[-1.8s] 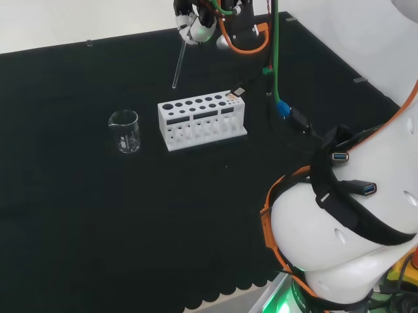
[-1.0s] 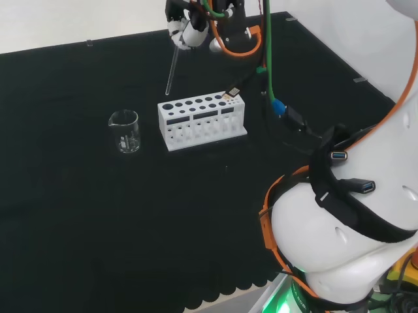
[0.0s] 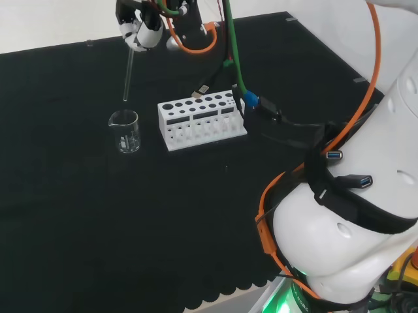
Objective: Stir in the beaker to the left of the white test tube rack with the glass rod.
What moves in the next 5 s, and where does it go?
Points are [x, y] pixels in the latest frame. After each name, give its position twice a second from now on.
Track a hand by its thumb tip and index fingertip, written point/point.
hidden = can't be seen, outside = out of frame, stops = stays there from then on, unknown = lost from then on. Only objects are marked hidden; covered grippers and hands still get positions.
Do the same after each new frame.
glass rod: [130, 61] [120, 67] [121, 73] [124, 78] [128, 82] [130, 90] [133, 92] [132, 96] [124, 96] [124, 92] [132, 92]
five-fingered robot hand: [135, 47]/[129, 42] [126, 52]/[118, 48] [127, 60]/[119, 56] [130, 66]/[122, 61] [133, 71]/[126, 67] [135, 78]/[128, 73] [137, 80]/[131, 76] [136, 85]/[129, 80] [128, 85]/[120, 80] [128, 80]/[121, 76] [136, 80]/[129, 76]

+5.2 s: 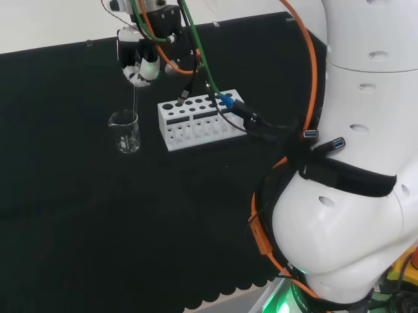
glass rod: [136, 94] [127, 98] [120, 94] [128, 90] [133, 92] [130, 101] [119, 95] [123, 92] [132, 96] [127, 100] [119, 99]
five-fingered robot hand: [139, 82]/[133, 78] [131, 87]/[123, 82] [123, 83]/[116, 78] [132, 78]/[125, 73] [137, 80]/[130, 76] [134, 90]/[126, 85] [122, 83]/[114, 79] [126, 80]/[118, 76] [136, 84]/[129, 79] [130, 88]/[123, 84] [123, 87]/[115, 83]

